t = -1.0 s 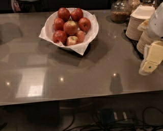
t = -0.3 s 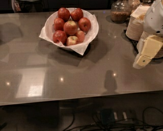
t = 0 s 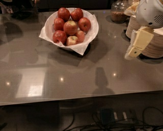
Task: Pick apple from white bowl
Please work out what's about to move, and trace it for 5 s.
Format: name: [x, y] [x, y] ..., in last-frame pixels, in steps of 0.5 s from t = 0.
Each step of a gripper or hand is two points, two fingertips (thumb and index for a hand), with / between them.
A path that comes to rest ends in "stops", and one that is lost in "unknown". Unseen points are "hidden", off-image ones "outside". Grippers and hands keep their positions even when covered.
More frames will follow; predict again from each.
black laptop with stickers: [16, 4] [19, 13] [19, 14] stops
robot gripper: [128, 58]/[125, 13] [125, 56]/[123, 11] [114, 49]/[111, 6] [104, 43]/[99, 2] [95, 40]/[90, 2] [86, 36]/[80, 2] [81, 36]/[76, 5] [78, 37]/[73, 8] [74, 38]/[71, 10] [72, 40]/[69, 14] [71, 40]/[67, 18]
human hand: [36, 0]/[35, 3] [39, 8]/[35, 13] outside outside outside outside outside outside outside outside outside

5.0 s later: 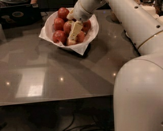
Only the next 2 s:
red-yellow apple: [70, 28] [70, 28] [71, 27] [71, 26] [72, 25]
robot gripper: [71, 40]/[67, 18] [71, 40]/[68, 21] [71, 38]/[68, 21] [72, 35]/[69, 19] [73, 32]/[69, 17]

